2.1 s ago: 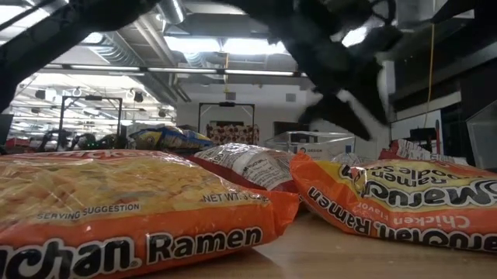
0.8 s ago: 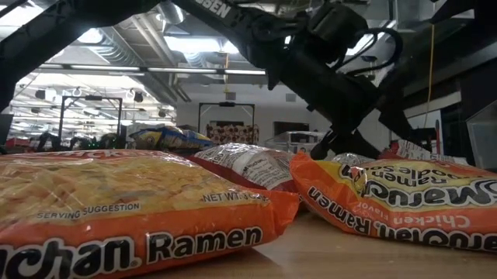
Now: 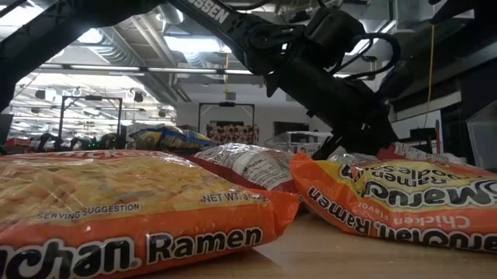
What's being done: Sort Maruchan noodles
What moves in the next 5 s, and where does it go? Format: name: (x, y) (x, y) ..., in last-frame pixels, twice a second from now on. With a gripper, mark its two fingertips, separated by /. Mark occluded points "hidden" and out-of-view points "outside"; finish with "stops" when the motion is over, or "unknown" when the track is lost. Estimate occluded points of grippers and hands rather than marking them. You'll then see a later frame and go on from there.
dark red ramen packet: (421, 163) (415, 137) (455, 56) (472, 61) (485, 58) hidden hidden hidden hidden hidden hidden
robot's left gripper: (407, 160)/(407, 159) (415, 107)/(415, 107) (443, 13)/(443, 13) outside outside outside outside (421, 31)/(442, 8) (305, 31)/(323, 14) (210, 49)/(225, 33) (188, 156)/(205, 139)

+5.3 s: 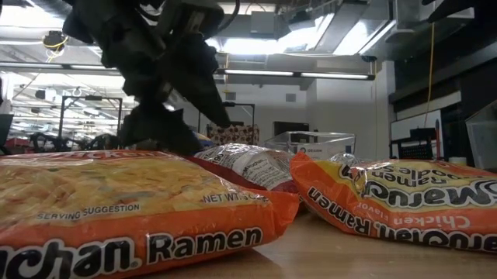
dark red ramen packet: (250, 177) (259, 177) (268, 178) (311, 139) (363, 78) (419, 16) (453, 24) (468, 26) (475, 8) (483, 29) (488, 38)
orange chicken ramen packet: (408, 203) (417, 203) (425, 204) (436, 203) (446, 202) stops
robot's left gripper: (202, 159)/(224, 131) (216, 187)/(243, 154) (233, 201)/(259, 169) (276, 153)/(280, 147) (336, 71)/(337, 69) outside outside outside outside outside outside
robot's right gripper: (424, 9)/(431, 24) (424, 9)/(431, 24) (424, 10)/(431, 25) (424, 11)/(432, 25) (424, 11)/(432, 25) (424, 11)/(432, 25) (427, 13)/(434, 27) (426, 38)/(432, 49) (422, 37)/(427, 47) stops

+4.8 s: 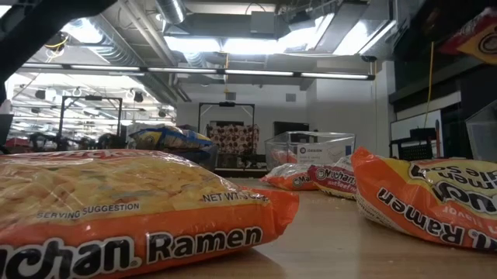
dark red ramen packet: (483, 33) (495, 47) (491, 63) (488, 63) (486, 62) (486, 62) (488, 63) (490, 64) (489, 64) hidden hidden
robot's right gripper: (420, 35)/(426, 47) (419, 35)/(425, 46) (417, 33)/(423, 45) (419, 29)/(421, 44) (417, 35)/(410, 60) (409, 40)/(389, 71) (450, 84)/(406, 101) outside/(453, 48) (435, 25)/(383, 44) outside/(463, 65) outside

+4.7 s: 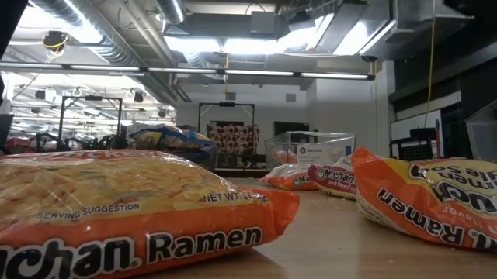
orange chicken ramen packet: (128, 213) (128, 213) (128, 213) (128, 213) (128, 213) (128, 213) (128, 213) (124, 213) (107, 215) (103, 212) (147, 179)
robot's left gripper: outside outside outside (260, 26)/outside (186, 109)/(185, 81) (170, 142)/(163, 100) (186, 148)/(184, 115) (192, 195)/(192, 161) (154, 217)/(142, 176) (141, 229)/(135, 207) (183, 192)/(183, 192)

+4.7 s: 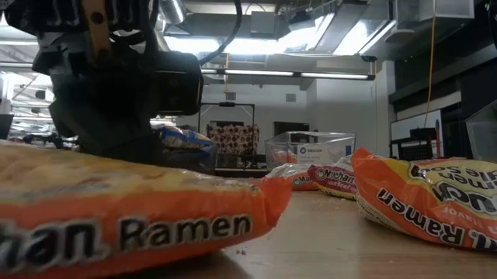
orange chicken ramen packet: (105, 209) (176, 159) (247, 108) (304, 75) (306, 107) (309, 122) (309, 139) (308, 150) (308, 150) (308, 150) (305, 154)
robot's left gripper: (144, 222)/(144, 210) (220, 157)/(220, 156) (296, 82)/(296, 82) (302, 46)/(302, 46) (306, 82)/(306, 82) (318, 104)/(318, 104) (313, 110)/(318, 104) (297, 85)/(301, 78) outside outside outside
robot's right gripper: outside outside outside outside outside outside outside outside (378, 38)/(395, 41) (309, 90)/(324, 97) (294, 149)/(309, 149)

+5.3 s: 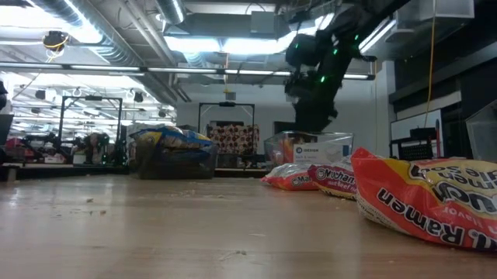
orange chicken ramen packet: (297, 177) (297, 177) (297, 177) (297, 178) (300, 179) (302, 179) (299, 170) (295, 128) (294, 68) (282, 66) (287, 80)
dark red ramen packet: (349, 177) (349, 177) (349, 177) (349, 177) (350, 177) (362, 176) (372, 175) stops
robot's left gripper: outside (233, 35)/(236, 25) (263, 128)/(270, 117) (270, 152)/(280, 153) (278, 186)/(290, 184) (278, 201)/(287, 200) (283, 187)/(285, 185) (293, 117)/(294, 115) (287, 52)/(288, 50) (280, 46)/(280, 45) (282, 55)/(283, 54)
robot's right gripper: (294, 143)/(305, 145) (326, 65)/(336, 75) (360, 27)/(370, 44) (371, 33)/(380, 50) (372, 31)/(378, 48) (373, 30)/(377, 47) (372, 30)/(377, 47) (372, 28)/(376, 45) (372, 27)/(375, 44) (365, 25)/(370, 40) (363, 24)/(368, 39)

